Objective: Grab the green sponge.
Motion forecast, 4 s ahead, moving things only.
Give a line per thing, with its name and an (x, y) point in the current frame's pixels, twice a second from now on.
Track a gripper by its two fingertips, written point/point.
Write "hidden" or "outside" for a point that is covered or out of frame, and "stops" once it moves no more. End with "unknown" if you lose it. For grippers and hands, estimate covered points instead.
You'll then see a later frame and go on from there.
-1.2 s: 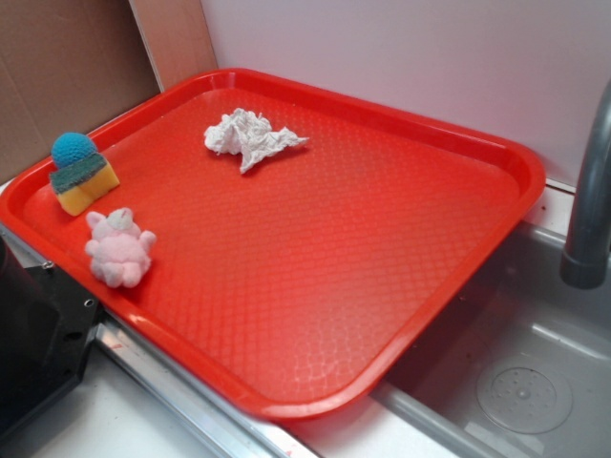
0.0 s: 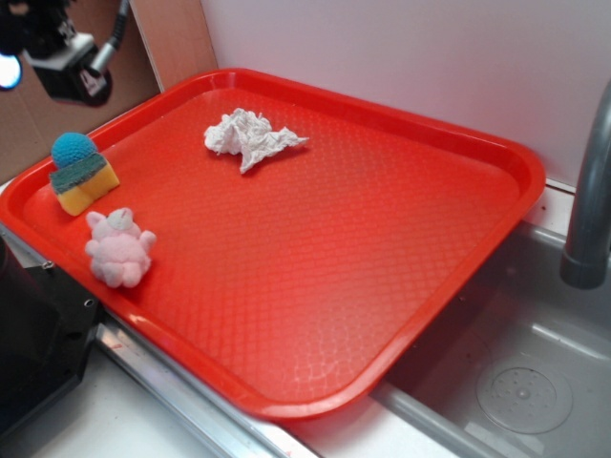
green and yellow sponge: (84, 184) (84, 184) (84, 184) (85, 184) (88, 182) (89, 180) (92, 177) (106, 167) (132, 145)
robot's right gripper: (10, 84)/(84, 94) (46, 146)/(113, 159) (40, 181)/(102, 194) (39, 193)/(100, 205) (51, 204)/(107, 214) (45, 199)/(100, 205) (63, 195)/(97, 200) (82, 190)/(106, 197) (131, 136)/(152, 146)

